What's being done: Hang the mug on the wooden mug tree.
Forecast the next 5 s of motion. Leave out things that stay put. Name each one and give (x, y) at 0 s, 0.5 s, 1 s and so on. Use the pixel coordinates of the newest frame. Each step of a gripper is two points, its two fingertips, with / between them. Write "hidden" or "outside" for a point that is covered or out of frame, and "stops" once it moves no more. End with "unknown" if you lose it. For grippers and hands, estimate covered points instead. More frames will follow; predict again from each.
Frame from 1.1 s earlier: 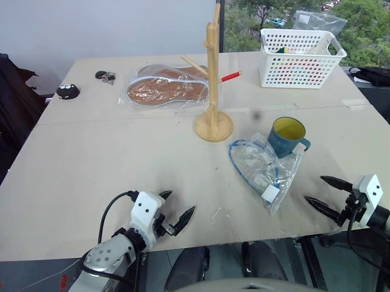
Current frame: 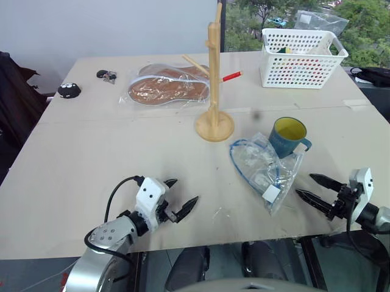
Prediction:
teal mug with yellow interior: (289, 137) (288, 137) (282, 133) (283, 134) (286, 134) (285, 134) (286, 134) (283, 134) (283, 133) (281, 132) (279, 136)
clear plastic bag with blue cable: (266, 169) (260, 168) (250, 167) (256, 176) (307, 186) (370, 161) (369, 148) (366, 149) stops
left gripper: (177, 179)/(199, 196) (201, 165)/(217, 194) (205, 164)/(219, 196) (209, 167)/(221, 201) (226, 162)/(233, 201) (247, 142)/(256, 180) (246, 133)/(260, 166) (240, 129)/(256, 159) (244, 133)/(260, 164) (244, 129)/(260, 160) (239, 129)/(257, 157)
right gripper: (295, 189)/(309, 174) (267, 178)/(278, 168) (252, 174)/(263, 165) (265, 177)/(269, 175) (288, 196)/(292, 193) outside (363, 148)/(381, 140) (316, 152)/(336, 143) (286, 149)/(293, 148) (286, 146)/(292, 142) (292, 139)/(296, 134)

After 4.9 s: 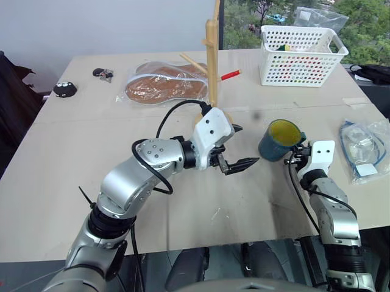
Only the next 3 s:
teal mug with yellow interior: (280, 140) (273, 117) (261, 98) (245, 94) (229, 89) (227, 95) (228, 99)
left gripper: (243, 128)/(260, 158) (210, 119)/(237, 141) (181, 104)/(217, 120) (178, 109)/(214, 124) (176, 114)/(212, 128) (174, 134)/(205, 148) (170, 160)/(195, 173)
right gripper: (292, 144)/(297, 139) (283, 110)/(287, 105) (267, 79)/(268, 75) (250, 75)/(251, 71) (233, 71)/(235, 68) (247, 116)/(254, 103) (264, 166)/(279, 151)

